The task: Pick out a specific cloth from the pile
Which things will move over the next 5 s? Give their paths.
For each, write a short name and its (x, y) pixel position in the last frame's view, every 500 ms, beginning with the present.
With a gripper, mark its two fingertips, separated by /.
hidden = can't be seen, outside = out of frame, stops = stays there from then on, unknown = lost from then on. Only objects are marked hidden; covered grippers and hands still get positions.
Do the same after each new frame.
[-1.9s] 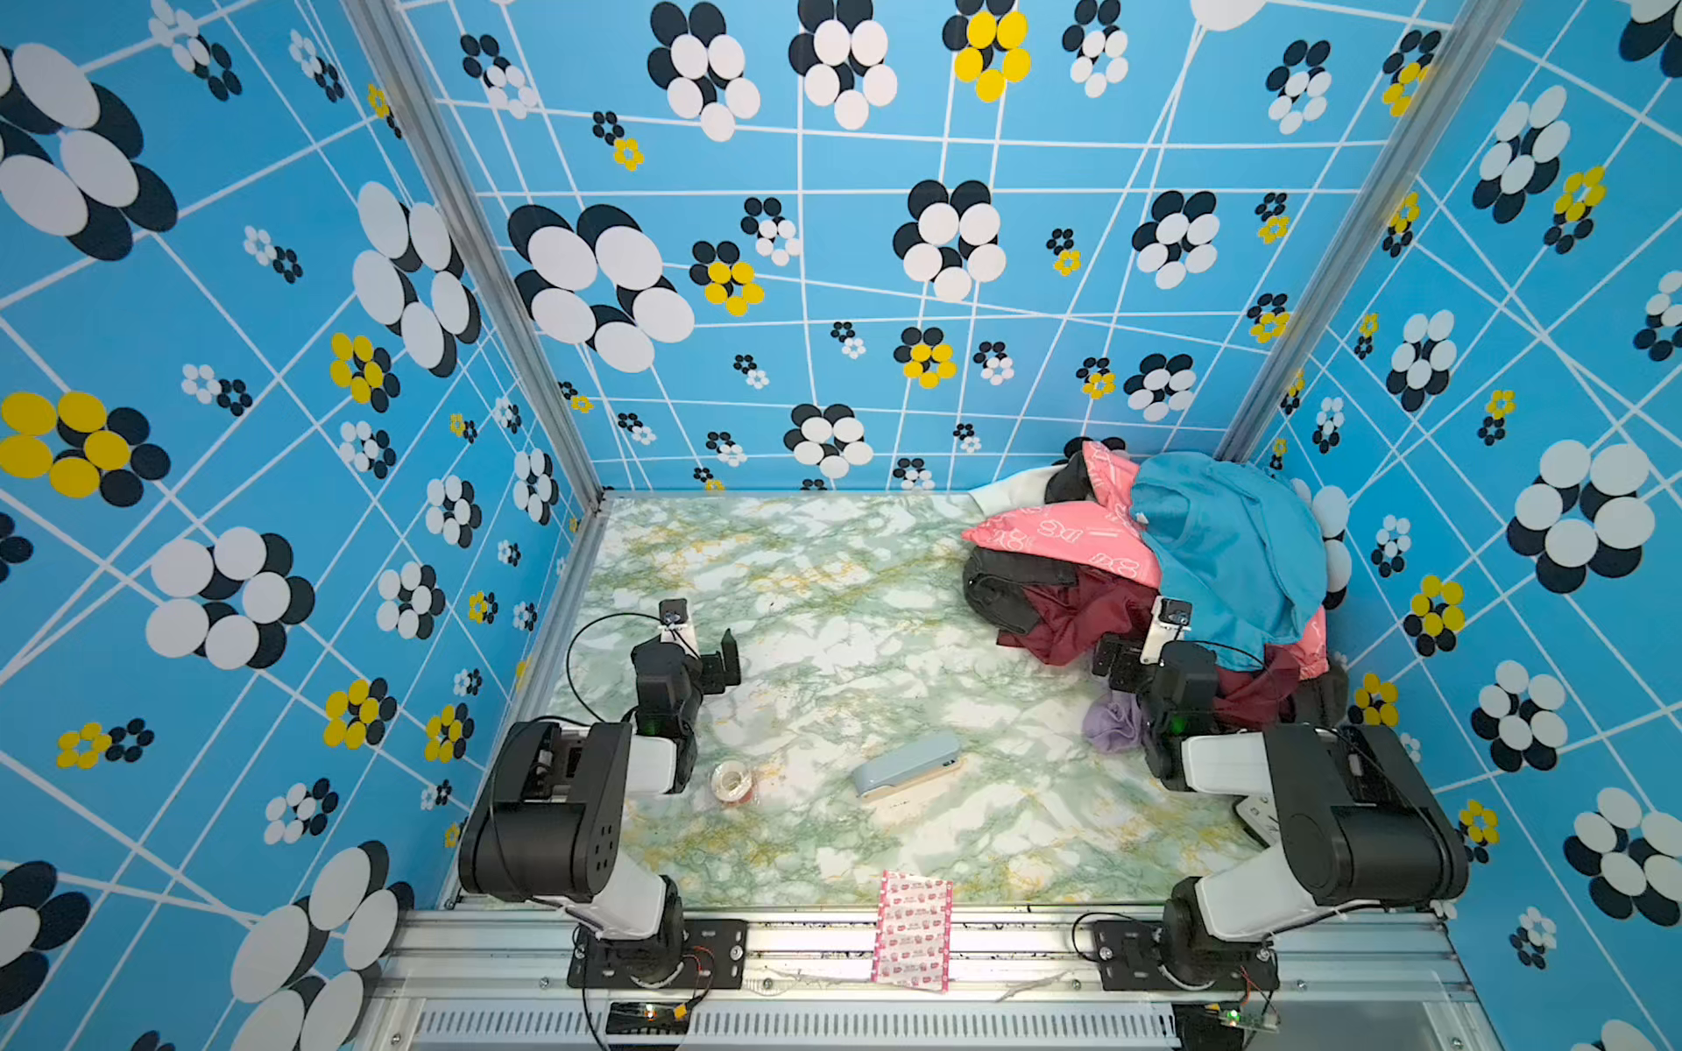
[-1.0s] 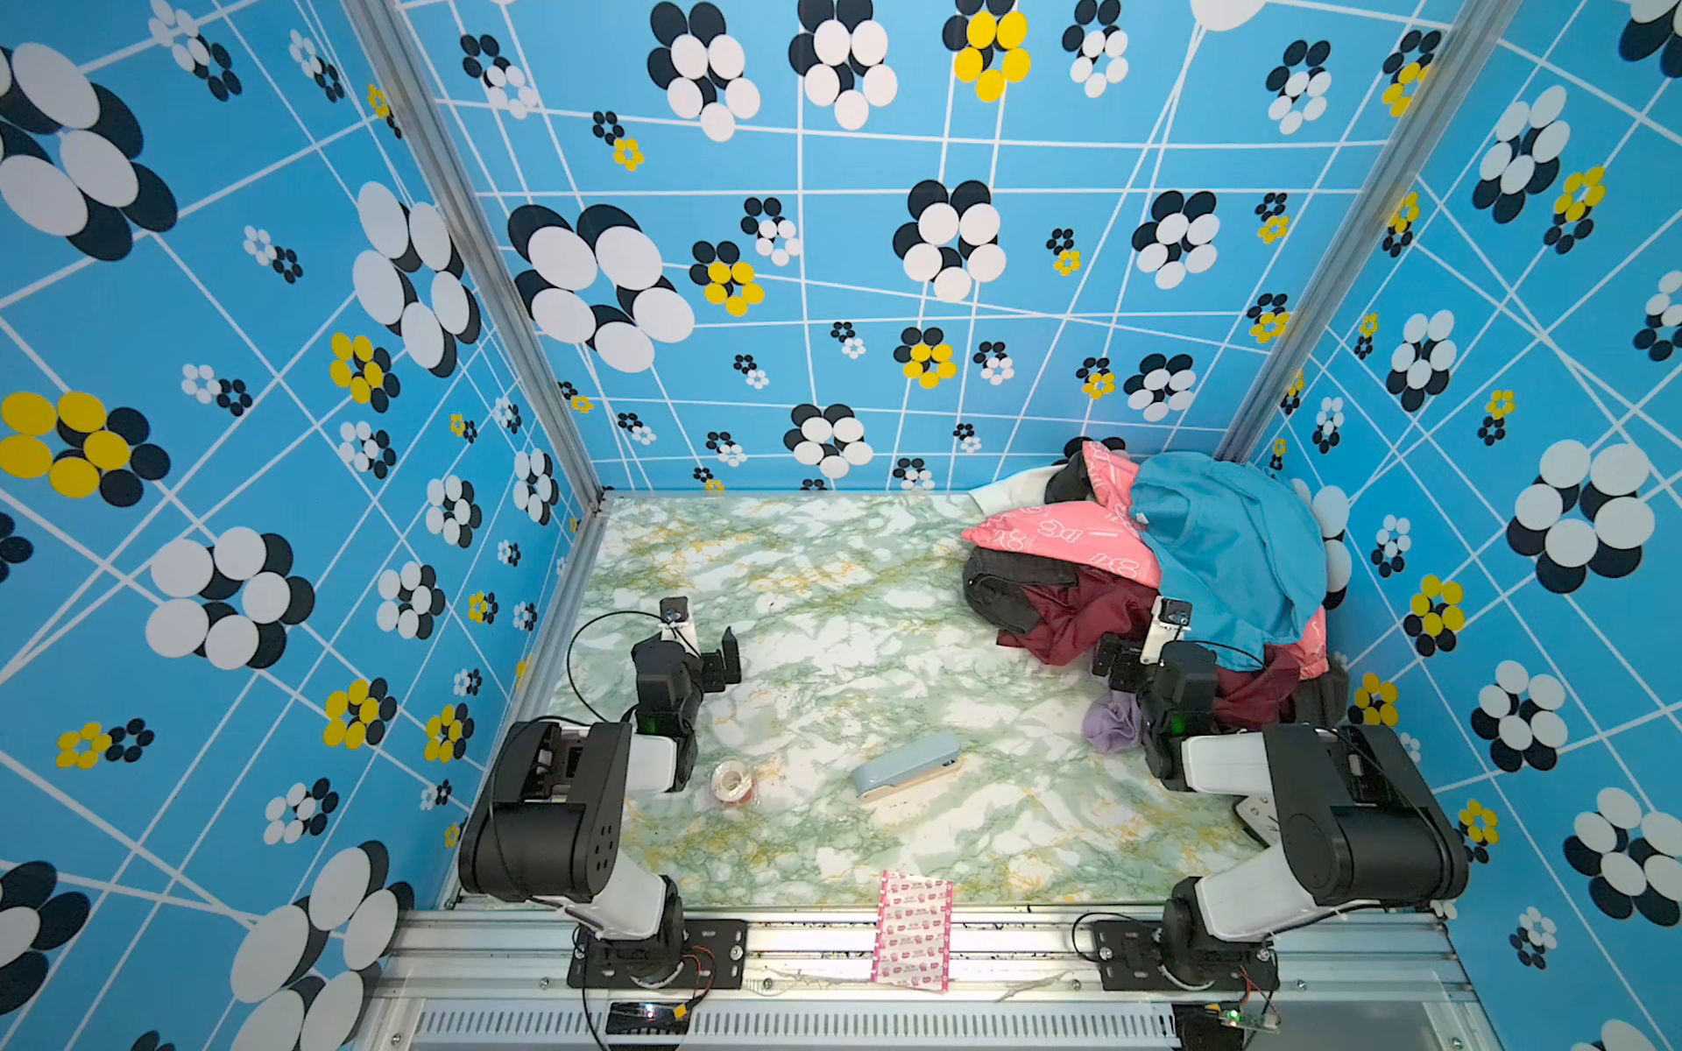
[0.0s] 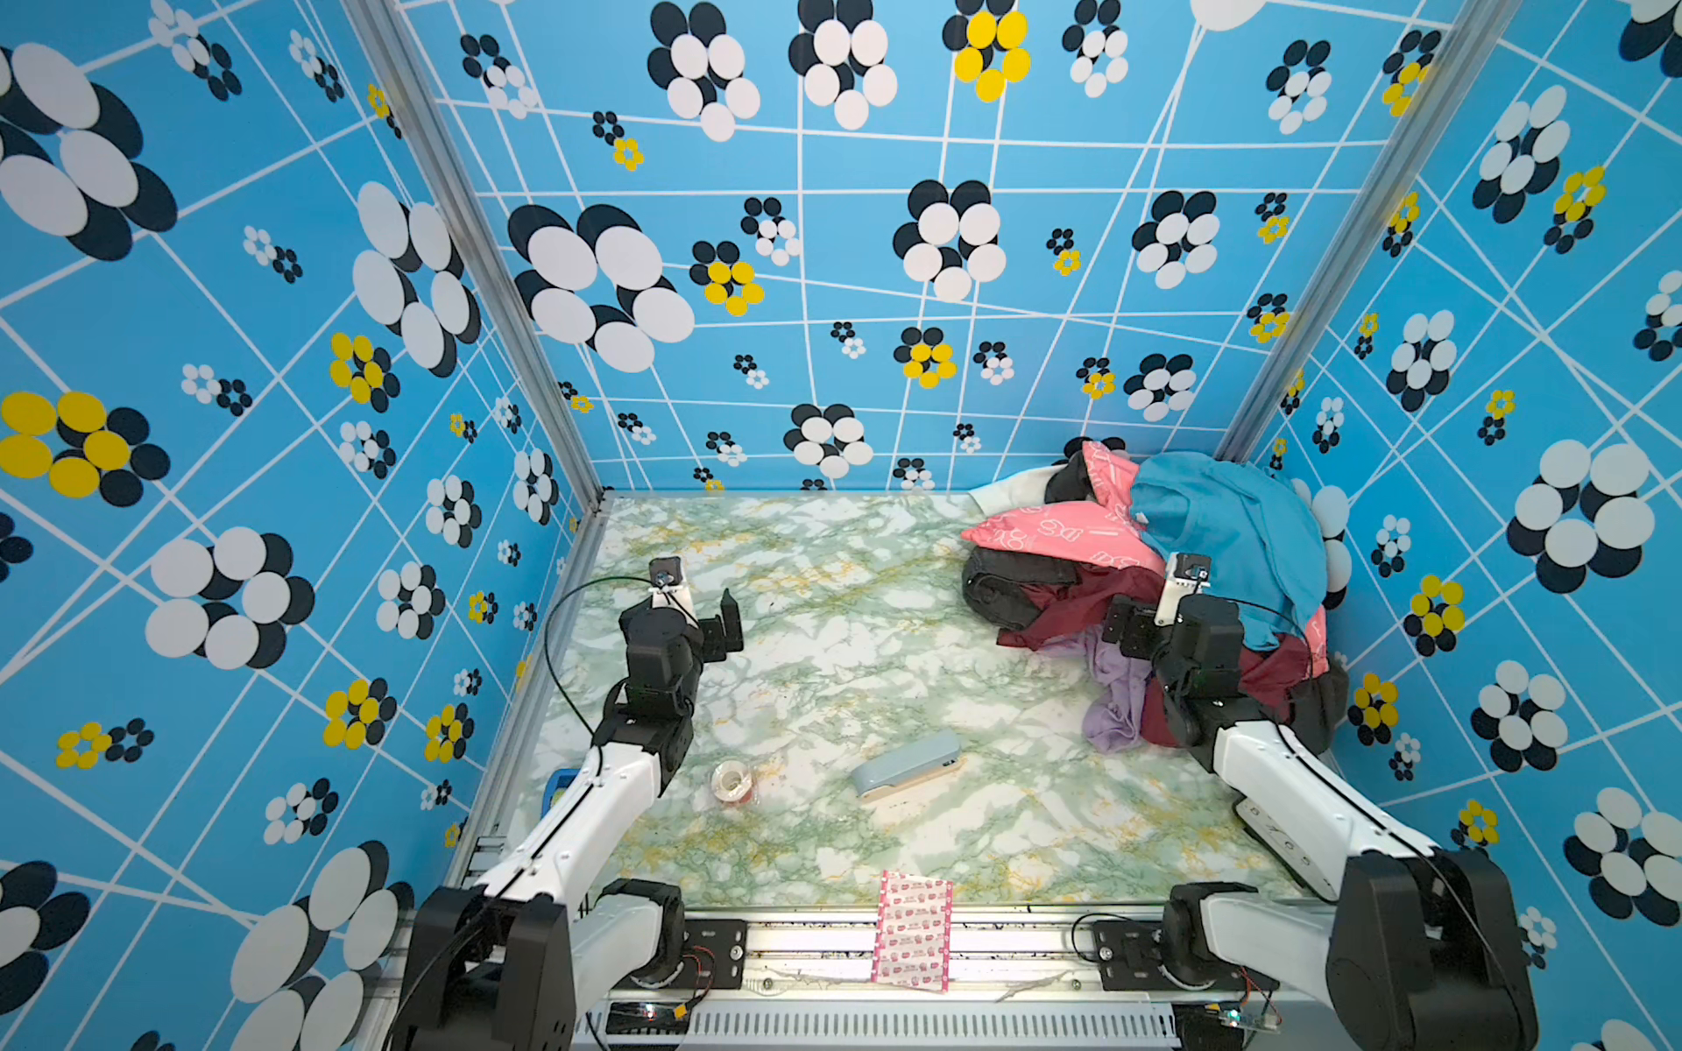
robot's left gripper: (656, 599)/(726, 594) (705, 611)/(773, 608) (724, 637)/(788, 634) (727, 639)/(791, 636) (735, 643)/(799, 641) (742, 645)/(805, 644) stops
robot's right gripper: (1115, 596)/(1183, 607) (1058, 583)/(1129, 576) (996, 576)/(1046, 566) (1009, 580)/(1059, 568) (1042, 601)/(1108, 587) (1074, 601)/(1143, 593) (1094, 607)/(1105, 606) (1109, 596)/(1110, 596) (1146, 556)/(1147, 556) (1168, 533)/(1169, 533) (1168, 507)/(1169, 507)

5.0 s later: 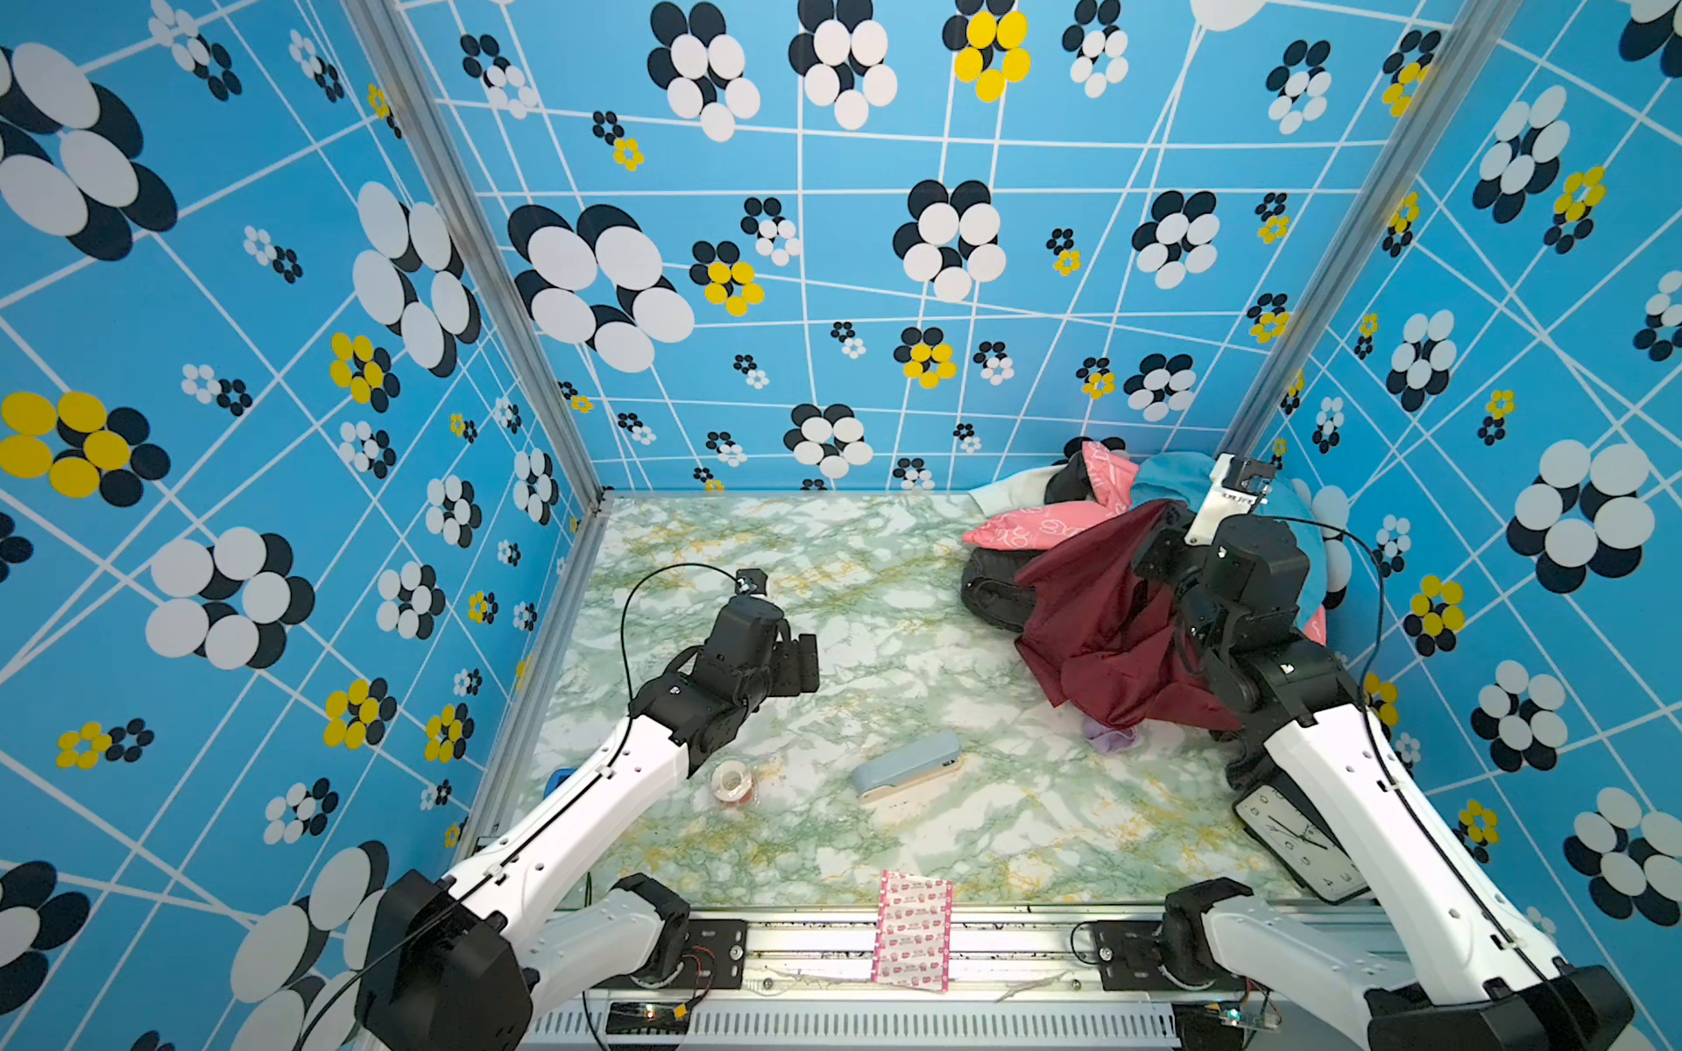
maroon cloth: (1127, 631) (1116, 652) (1109, 665) (1109, 663) (1109, 668) (1109, 674) (1107, 651) (1120, 635) (1120, 603) (1106, 581) (1074, 574)
robot's right gripper: (1168, 507)/(1169, 507) (1132, 516)/(1141, 518) (1089, 538)/(1162, 550) (1076, 574)/(1148, 580) (1066, 617)/(1135, 616) (1090, 634)/(1112, 633) (1126, 603)/(1128, 603) (1175, 559)/(1177, 560) (1169, 519)/(1171, 519) (1182, 479)/(1183, 479) (1112, 459)/(1113, 459)

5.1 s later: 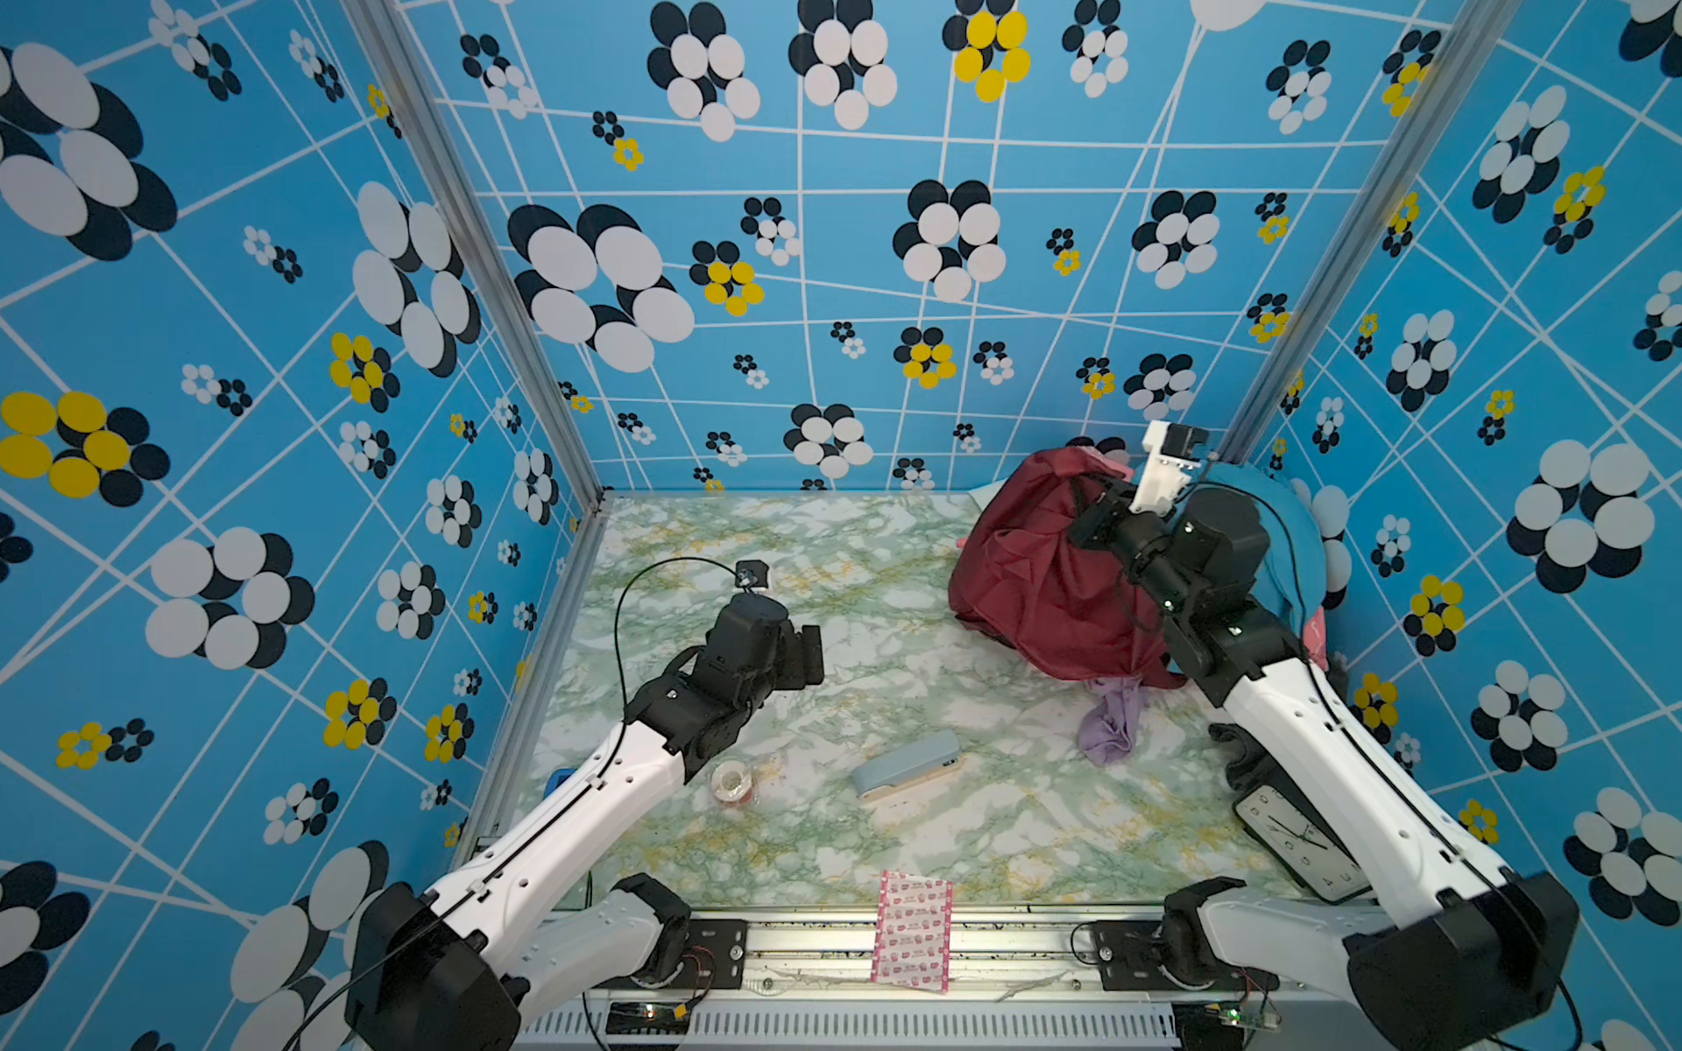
maroon cloth: (1067, 573) (983, 565) (972, 507) (941, 468) (907, 465) (843, 520) (849, 560) (875, 584) (900, 602) stops
robot's left gripper: (753, 635)/(817, 634) (747, 636)/(812, 635) (738, 636)/(804, 635) (729, 638)/(796, 636) (716, 641)/(784, 638) (700, 645)/(770, 640) (698, 650)/(769, 646) (715, 649)/(784, 648) (737, 643)/(802, 643) (779, 612)/(841, 614) (900, 556)/(957, 566)
robot's right gripper: (1073, 470)/(1075, 470) (945, 468)/(946, 468) (967, 388)/(968, 387) (963, 322)/(964, 321) (905, 281)/(905, 281) (788, 375)/(788, 375) (750, 462)/(782, 476) (795, 494)/(845, 496) (846, 585)/(904, 569) (881, 565)/(944, 544) (980, 580)/(1046, 576)

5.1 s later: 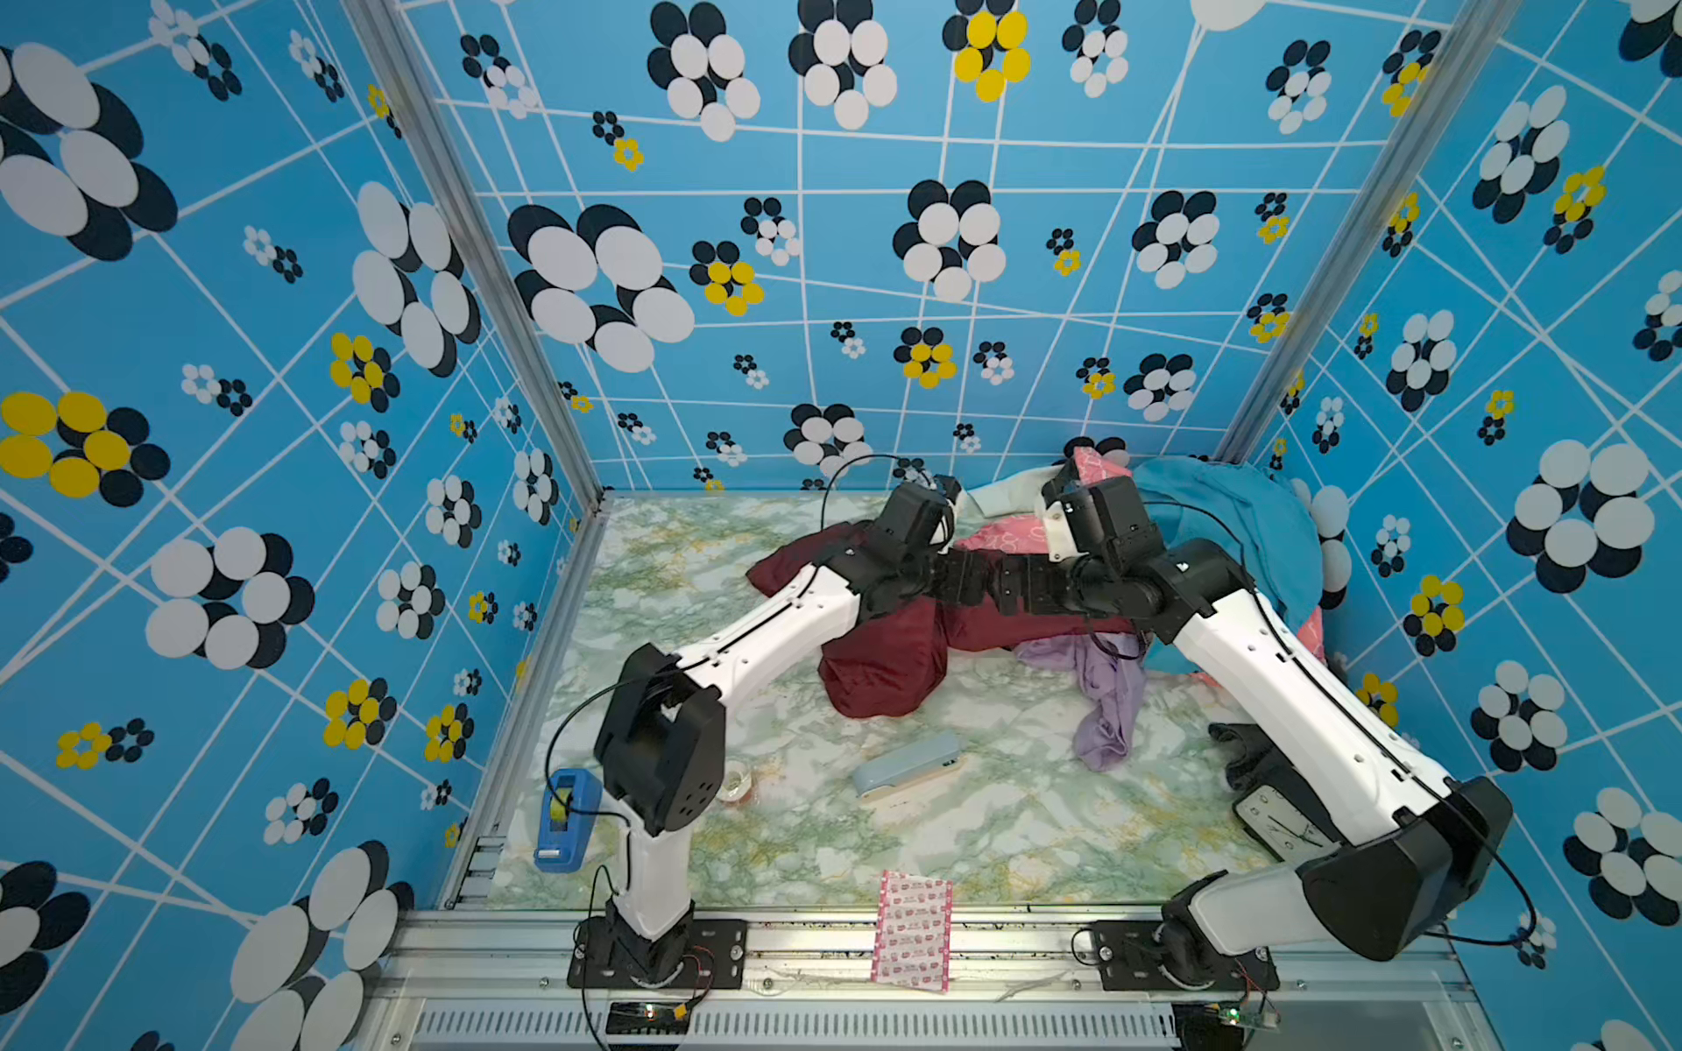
maroon cloth: (899, 602) (896, 602) (896, 602) (890, 602) (871, 603) (826, 606) (744, 602) (713, 596) stops
robot's left gripper: (937, 561)/(992, 573) (943, 614)/(991, 626) (953, 622)/(984, 629) (967, 623)/(968, 624) (911, 607)/(911, 607) (810, 591)/(811, 591) (701, 584)/(702, 584) (666, 587)/(689, 576) (638, 574)/(698, 546) (653, 626)/(717, 611) (667, 648)/(729, 642)
robot's right gripper: (988, 585)/(1054, 584) (1015, 588)/(1080, 595) (1013, 590)/(1077, 599) (1016, 588)/(1079, 598) (1015, 584)/(1077, 595) (1009, 590)/(1071, 602) (1006, 588)/(1066, 602) (1006, 589)/(1066, 602) (1008, 590)/(1068, 601) (1052, 613)/(1120, 617) (1095, 651)/(1165, 658)

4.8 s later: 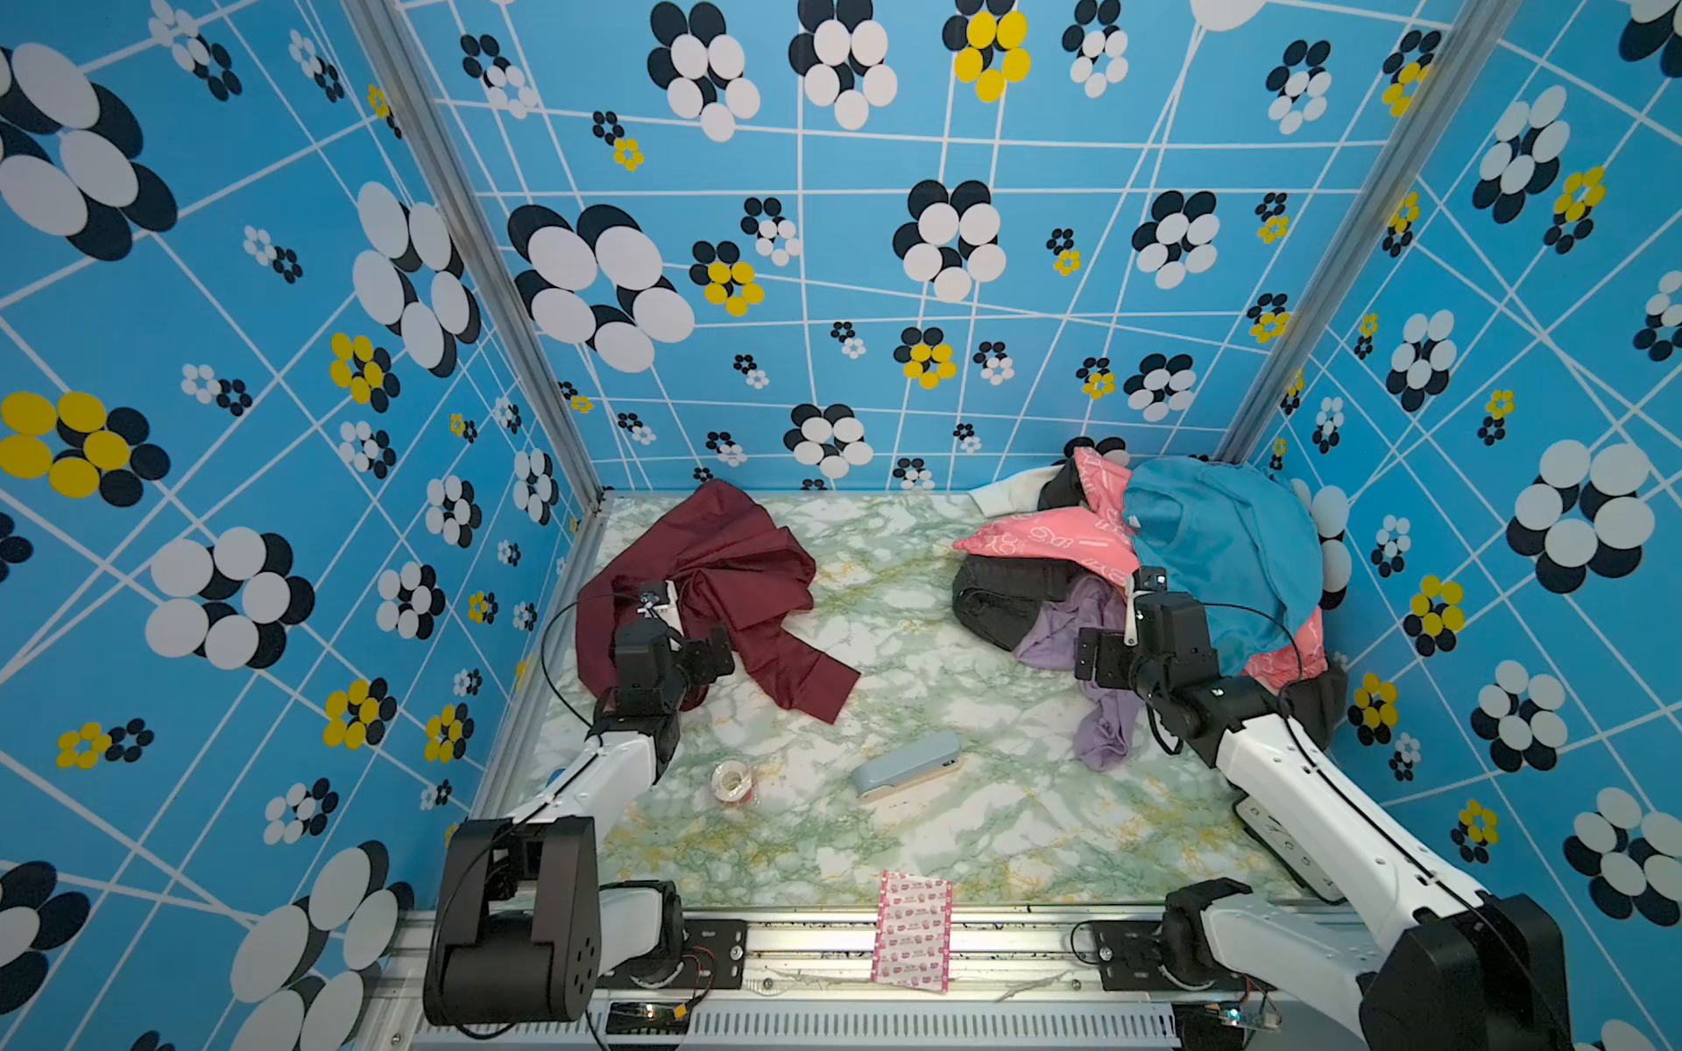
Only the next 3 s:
robot's right gripper: (1082, 640)/(1151, 645) (1102, 658)/(1171, 668) (1120, 636)/(1188, 651) (1107, 629)/(1173, 640) (1098, 625)/(1161, 631) stops

